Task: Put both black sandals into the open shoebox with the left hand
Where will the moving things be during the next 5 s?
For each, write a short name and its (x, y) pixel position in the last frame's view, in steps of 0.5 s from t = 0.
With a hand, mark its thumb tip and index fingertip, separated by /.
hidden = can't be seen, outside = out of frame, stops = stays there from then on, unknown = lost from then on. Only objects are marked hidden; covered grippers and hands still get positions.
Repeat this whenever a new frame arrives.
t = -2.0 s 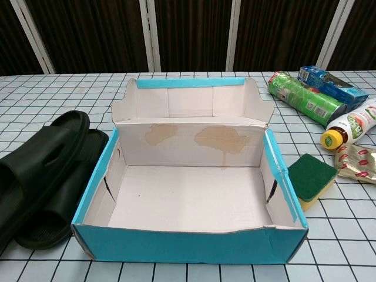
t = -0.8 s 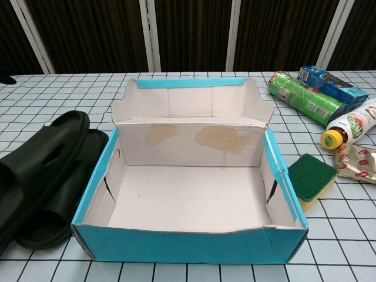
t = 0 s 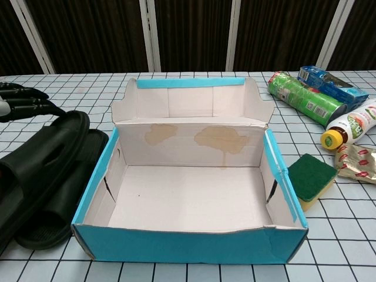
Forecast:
black sandal: (29, 176) (28, 178) (15, 154) (53, 40) (166, 70) (203, 122) (211, 155) (198, 166) (189, 176) (176, 184) (177, 182)
open turquoise shoebox: (190, 176) (190, 176) (190, 176) (190, 176) (190, 176) (190, 176) (190, 176) (190, 176) (183, 177) (169, 181) (171, 180)
left robot hand: (1, 173)/(66, 115) (13, 176)/(73, 129) (0, 150)/(50, 109) (21, 22)/(94, 0) (138, 66)/(222, 62) (189, 116)/(264, 110) (200, 147)/(276, 147) (194, 160)/(260, 160) (185, 178)/(250, 186) (174, 185)/(241, 192) (176, 183)/(244, 185)

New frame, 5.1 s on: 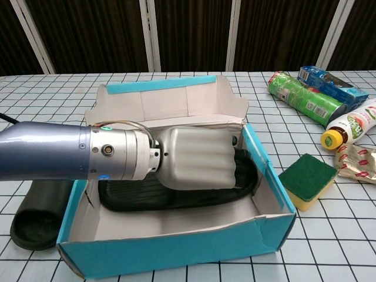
black sandal: (177, 182) (193, 178) (198, 176) (198, 175) (198, 175) (198, 175) (198, 174) (203, 173) (210, 171) stops
open turquoise shoebox: (173, 180) (193, 176) (199, 175) (199, 175) (199, 175) (199, 175) (200, 174) (203, 172) (208, 171) stops
green and yellow sponge: (306, 182) (306, 182) (311, 180) (311, 180) (311, 180) (311, 180) (311, 180) (313, 181) stops
left robot hand: (177, 182)/(246, 183) (194, 173)/(261, 166) (199, 172)/(270, 166) (174, 163)/(240, 161) (128, 146)/(173, 129) (77, 147)/(99, 125) (74, 155)/(90, 132) (97, 150)/(113, 130) (104, 141)/(121, 120) (63, 156)/(90, 119) (7, 192)/(48, 131)

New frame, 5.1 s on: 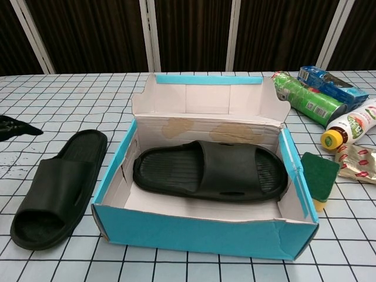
black sandal: (59, 190) (59, 190) (59, 190) (59, 190) (50, 173) (79, 97) (149, 58) (221, 126) (211, 162) (197, 188) (193, 195)
open turquoise shoebox: (208, 171) (208, 171) (208, 171) (208, 171) (208, 171) (208, 171) (208, 171) (208, 171) (207, 172) (203, 176) (201, 178)
left robot hand: (0, 197)/(43, 133) (19, 207)/(60, 139) (31, 214)/(75, 143) (36, 216)/(79, 153) (34, 197)/(66, 147) (56, 129)/(95, 72) (107, 96)/(159, 56) (156, 161)/(215, 177) (144, 191)/(199, 210) (135, 211)/(186, 235) (143, 217)/(199, 241)

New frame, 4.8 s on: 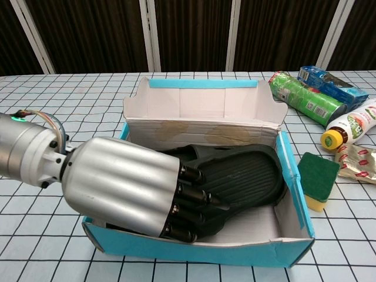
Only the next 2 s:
black sandal: (206, 176) (206, 176) (206, 168) (207, 161) (207, 161)
black sandal: (193, 193) (194, 199) (195, 186) (200, 179) (203, 184)
open turquoise shoebox: (201, 178) (201, 179) (203, 169) (206, 161) (206, 161)
left robot hand: (141, 214)/(196, 238) (147, 222)/(203, 247) (152, 203)/(216, 220) (155, 184)/(235, 195) (150, 173)/(234, 185)

